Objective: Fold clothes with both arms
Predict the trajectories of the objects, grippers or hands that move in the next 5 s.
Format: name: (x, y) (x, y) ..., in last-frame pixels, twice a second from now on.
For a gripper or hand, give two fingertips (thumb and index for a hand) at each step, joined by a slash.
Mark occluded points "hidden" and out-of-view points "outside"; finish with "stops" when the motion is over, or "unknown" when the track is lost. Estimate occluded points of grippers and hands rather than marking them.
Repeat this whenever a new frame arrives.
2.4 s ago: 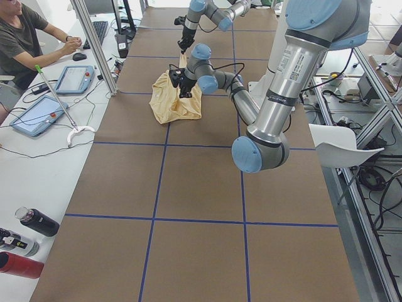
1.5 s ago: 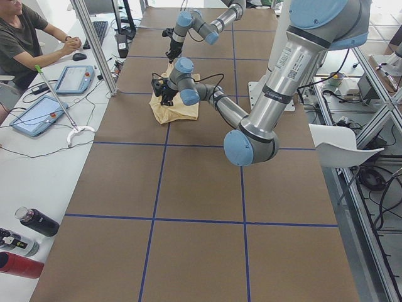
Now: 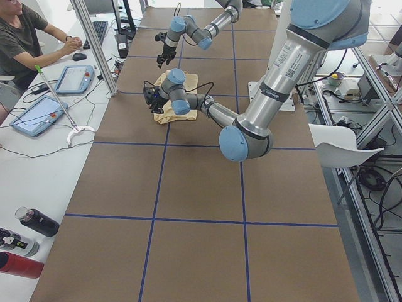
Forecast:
pale yellow shirt: (175, 98) (174, 98) (174, 98) (174, 98) (174, 98) (174, 98) (174, 98) (174, 98) (174, 98) (182, 95) (195, 91)
robot's left gripper: (152, 112)/(151, 109) (153, 100)/(152, 96) (159, 100)/(158, 95) (160, 102)/(159, 97) (160, 103)/(159, 98) (160, 103)/(159, 99) (161, 104)/(159, 100) (161, 105)/(159, 100) (161, 106)/(160, 101) (162, 106)/(161, 101) (166, 101)/(164, 96)
robot's right gripper: (160, 68)/(167, 65) (172, 61)/(181, 59) (184, 64)/(193, 63) (187, 69)/(195, 67) (185, 71)/(194, 70) (189, 74)/(198, 73) (191, 75)/(199, 74) (192, 76)/(199, 75) (195, 76)/(195, 76) (197, 72)/(197, 72) (215, 65)/(216, 65)

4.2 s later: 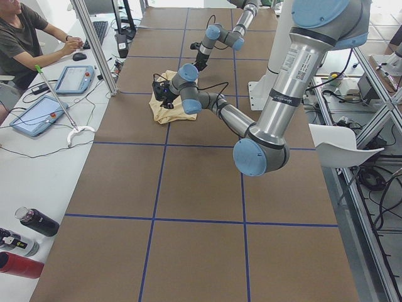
pale yellow shirt: (174, 98) (187, 94) (199, 89) (212, 85) stops
robot's left gripper: (161, 106)/(160, 101) (163, 104)/(161, 99) (168, 99)/(167, 94) (173, 96)/(172, 92) (183, 98)/(181, 93) (205, 107)/(203, 103) (212, 112)/(210, 108) (207, 111)/(206, 107) stops
robot's right gripper: (195, 76)/(195, 76) (201, 68)/(201, 68) (226, 65)/(226, 65) (244, 70)/(247, 67) (228, 64)/(237, 60) (197, 50)/(207, 48) (188, 49)/(198, 47) stops

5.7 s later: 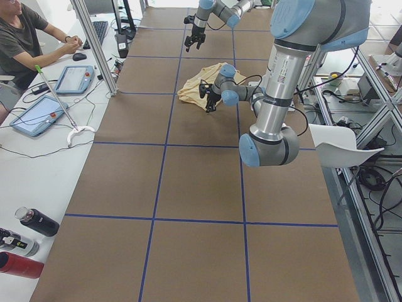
pale yellow shirt: (211, 85) (209, 86) (206, 88) (202, 91) (195, 95) (190, 98) stops
robot's left gripper: (207, 112)/(206, 109) (207, 110)/(207, 110) (195, 106)/(195, 106) (170, 103)/(170, 103) (151, 101)/(151, 101) (153, 103)/(154, 99) (169, 100)/(170, 95) (178, 100)/(178, 94) (179, 100)/(179, 95) stops
robot's right gripper: (188, 52)/(197, 49) (187, 52)/(197, 49) (188, 52)/(197, 49) (188, 52)/(198, 49) (188, 52)/(198, 49) (188, 52)/(197, 50) (194, 60)/(202, 58) (204, 69)/(213, 67) (215, 77)/(225, 76) (215, 81)/(225, 81) (217, 86)/(227, 86)

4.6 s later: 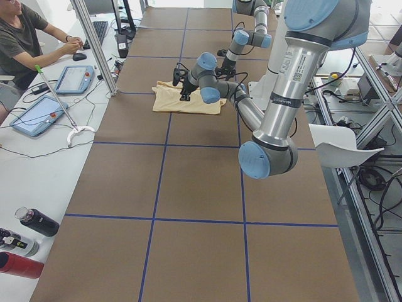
robot's left gripper: (181, 100)/(181, 95) (181, 100)/(182, 95) (182, 101)/(182, 95) (182, 101)/(183, 95) (183, 101)/(183, 96) (190, 100)/(189, 94) (213, 102)/(211, 97) (226, 109)/(223, 104) (224, 110)/(220, 105) (220, 110)/(216, 106) (220, 111)/(216, 106)
robot's right gripper: (215, 82)/(225, 82) (218, 86)/(227, 86) (219, 87)/(226, 87) (222, 88)/(223, 88) (221, 87)/(221, 87) (221, 84)/(221, 84) stops

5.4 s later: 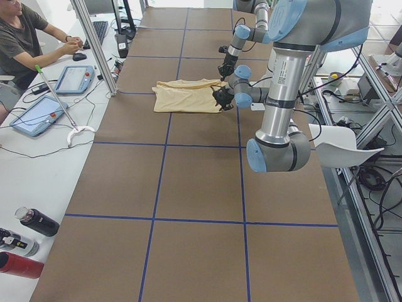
robot's left gripper: (219, 110)/(216, 106) (221, 112)/(217, 107) (221, 113)/(217, 108) (221, 112)/(219, 109) (221, 110)/(220, 109) (225, 97)/(225, 97) (218, 88)/(218, 88) (199, 89)/(199, 89) (187, 92)/(187, 92) (172, 98)/(171, 97) (154, 103)/(151, 97)
robot's right gripper: (222, 81)/(222, 81) (221, 81)/(222, 81) (221, 81)/(222, 81) (222, 81)/(222, 81) (222, 81)/(222, 81) (223, 76)/(224, 76) (221, 68)/(221, 68) (201, 66)/(202, 66) (189, 70)/(189, 70) (176, 74)/(176, 74) (152, 70)/(161, 69)

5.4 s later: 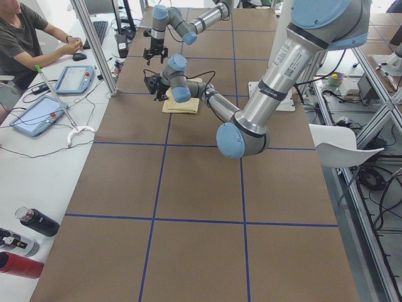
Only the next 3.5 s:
human hand on the left: (77, 42)/(81, 44) (77, 42)/(82, 44) (77, 42)/(82, 44) (76, 42)/(81, 44) (76, 41)/(81, 44) (71, 40)/(76, 43) (43, 48)/(45, 51) (41, 65)/(45, 71)
robot's left gripper: (158, 98)/(155, 92) (174, 104)/(174, 95) (167, 133)/(175, 118) (149, 179)/(162, 163) (151, 191)/(164, 173) (154, 199)/(167, 180) stops
robot's right gripper: (151, 63)/(163, 60) (164, 42)/(171, 37) (174, 19)/(176, 14) (182, 5)/outside (185, 2)/outside outside stops

